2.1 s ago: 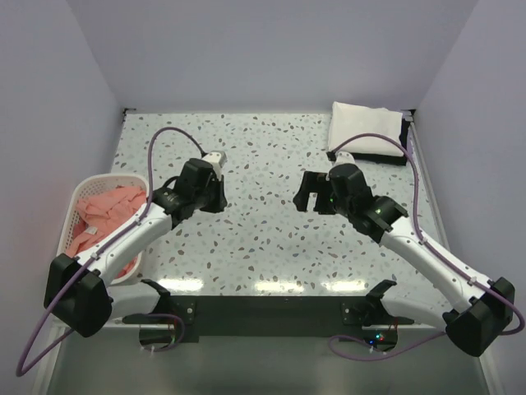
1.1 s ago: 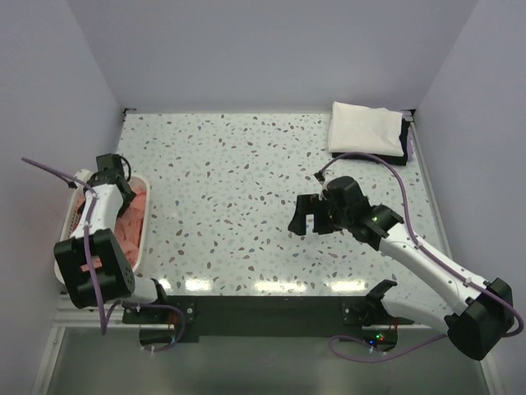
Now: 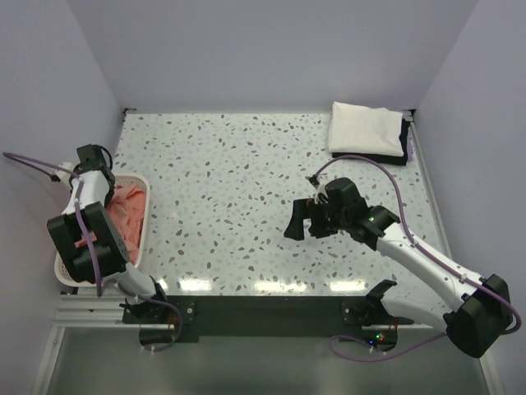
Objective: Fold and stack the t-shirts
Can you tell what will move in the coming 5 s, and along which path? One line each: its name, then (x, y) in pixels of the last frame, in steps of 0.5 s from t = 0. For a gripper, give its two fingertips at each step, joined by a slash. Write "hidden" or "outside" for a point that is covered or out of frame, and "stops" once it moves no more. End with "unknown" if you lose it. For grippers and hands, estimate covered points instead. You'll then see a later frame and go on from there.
salmon pink t-shirt: (109, 229) (109, 196) (130, 143) (190, 156) (214, 202) (214, 202) (214, 202) (237, 181) (247, 168) (250, 164) (256, 174)
robot's left gripper: (99, 207)/(99, 207) (81, 157)/(81, 157) (76, 16)/(76, 16) (143, 76)/(143, 76) (176, 169)/(176, 169) (167, 180)/(167, 180) (166, 179)/(166, 179) (170, 144)/(170, 144) (150, 65)/(150, 65) (162, 183)/(170, 170) (198, 200)/(211, 192)
robot's right gripper: (285, 234)/(307, 230) (284, 233)/(306, 230) (279, 214)/(302, 212) (280, 208)/(304, 207) (273, 211)/(293, 212) (266, 188)/(277, 189) (268, 184)/(271, 184) (311, 152)/(311, 152) (374, 74)/(374, 74) (357, 182)/(357, 182) (345, 214)/(345, 214)

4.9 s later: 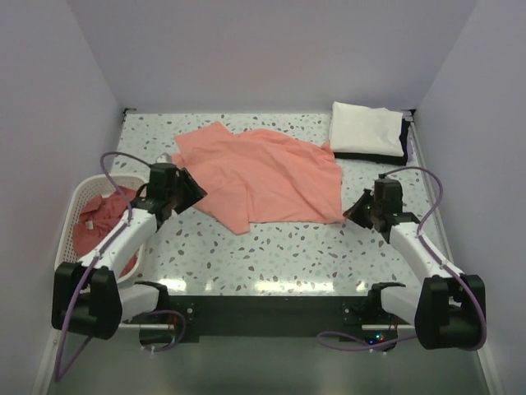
salmon pink t-shirt: (256, 174) (256, 174) (256, 174) (256, 175) (256, 178) (254, 183) (253, 185) (251, 188) (249, 191) (249, 195) (249, 196)
robot's left gripper: (193, 201)/(205, 192) (231, 176)/(243, 173) (234, 182)/(243, 180) (238, 183)/(241, 183) (234, 184)/(234, 184) (215, 196)/(216, 195) (218, 197)/(219, 197) (191, 224)/(191, 224) (185, 247)/(188, 244) (173, 238)/(181, 230) (168, 235)/(179, 227)
robot's right gripper: (345, 214)/(345, 214) (344, 210)/(344, 210) (344, 210)/(344, 210) (344, 210)/(344, 210) (344, 211)/(344, 211) (344, 211)/(344, 211) (349, 214)/(349, 214) (355, 215)/(355, 215) (357, 217)/(357, 217) stops

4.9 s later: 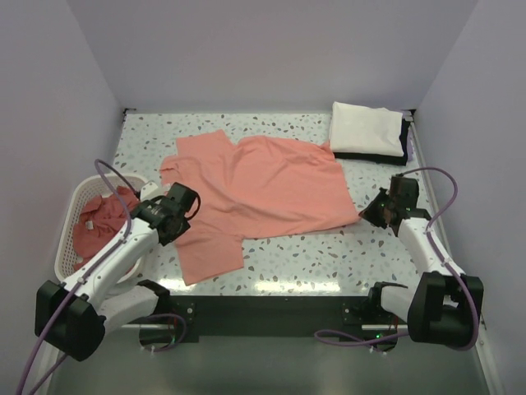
salmon pink t-shirt: (249, 196) (249, 196) (249, 196) (254, 184) (232, 180) (233, 185) (256, 165) (247, 79) (249, 140) (251, 173) (251, 179)
robot's left gripper: (167, 236)/(178, 228) (164, 235)/(176, 226) (171, 235)/(178, 229) (165, 200)/(165, 200) (133, 157)/(133, 157) (80, 127)/(80, 127) (154, 57)/(154, 57) (124, 25)/(124, 25) (170, 178)/(170, 178) (166, 209)/(166, 209) (164, 226)/(164, 226)
robot's right gripper: (361, 214)/(361, 214) (357, 213)/(357, 213) (355, 213)/(355, 213) (355, 213)/(355, 213) (368, 180)/(368, 180) (413, 127)/(413, 127) (386, 77)/(386, 77) (389, 43)/(389, 43) (350, 183)/(350, 183) (349, 214)/(349, 214) (358, 226)/(358, 226)

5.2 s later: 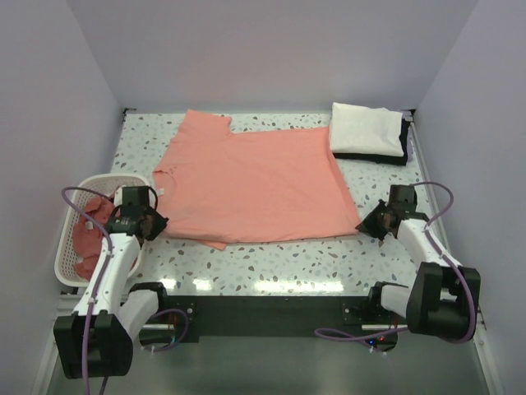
salmon pink t-shirt: (251, 181) (251, 177) (248, 171) stops
robot's left gripper: (163, 226)/(163, 226) (165, 206)/(165, 206) (168, 193)/(168, 193) (164, 191)/(164, 191) (165, 189)/(165, 189) (164, 186)/(164, 186) (158, 184)/(164, 177) (155, 191)/(162, 182) (163, 187)/(174, 177) (169, 213)/(178, 203) (161, 214)/(167, 205)
robot's right gripper: (358, 228)/(358, 228) (356, 201)/(356, 201) (347, 181)/(347, 181) (347, 175)/(347, 175) (347, 170)/(347, 170) (345, 168)/(345, 168) (341, 163)/(345, 167) (339, 169)/(345, 175) (345, 183)/(352, 190) (336, 193)/(344, 200) (333, 190)/(340, 197)

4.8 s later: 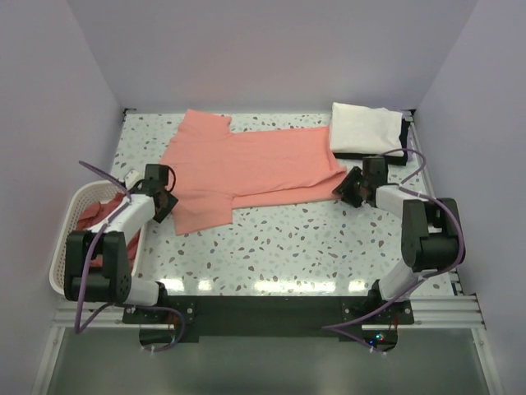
salmon pink t-shirt: (247, 170) (247, 170) (247, 171) (251, 181) (255, 197) (257, 207) stops
robot's left gripper: (162, 214)/(169, 205) (162, 212)/(166, 207) (165, 210)/(165, 210) (164, 217)/(164, 217) (162, 229)/(162, 229) (161, 241)/(164, 237) (160, 246)/(175, 227) (156, 215)/(173, 197) (149, 189)/(168, 170) (143, 185)/(162, 167) (147, 185)/(166, 167)
robot's right gripper: (333, 191)/(341, 198) (333, 190)/(340, 196) (338, 195)/(338, 195) (345, 210)/(345, 210) (354, 229)/(354, 229) (353, 239)/(361, 245) (320, 236)/(330, 240) (247, 264)/(257, 260) (198, 270)/(205, 263) (188, 274)/(195, 265) (192, 264)/(193, 264)

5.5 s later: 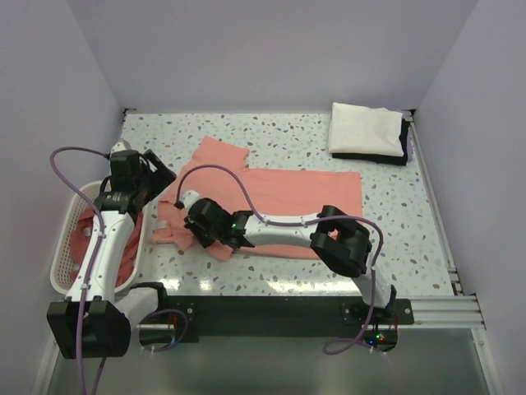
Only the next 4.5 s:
robot's left gripper: (154, 190)/(173, 174) (158, 197)/(177, 181) (159, 203)/(178, 187) (162, 210)/(180, 194) (168, 213)/(186, 197) (161, 196)/(179, 180) (162, 196)/(179, 180) (163, 198)/(180, 182) (165, 203)/(182, 187) (166, 206)/(183, 191)
robot's right gripper: (196, 237)/(196, 237) (193, 224)/(193, 224) (197, 192)/(197, 192) (204, 189)/(213, 184) (212, 213)/(219, 208) (208, 226)/(214, 221) (213, 222)/(214, 221) (223, 210)/(223, 210) (231, 201)/(231, 200) (237, 191)/(237, 190)

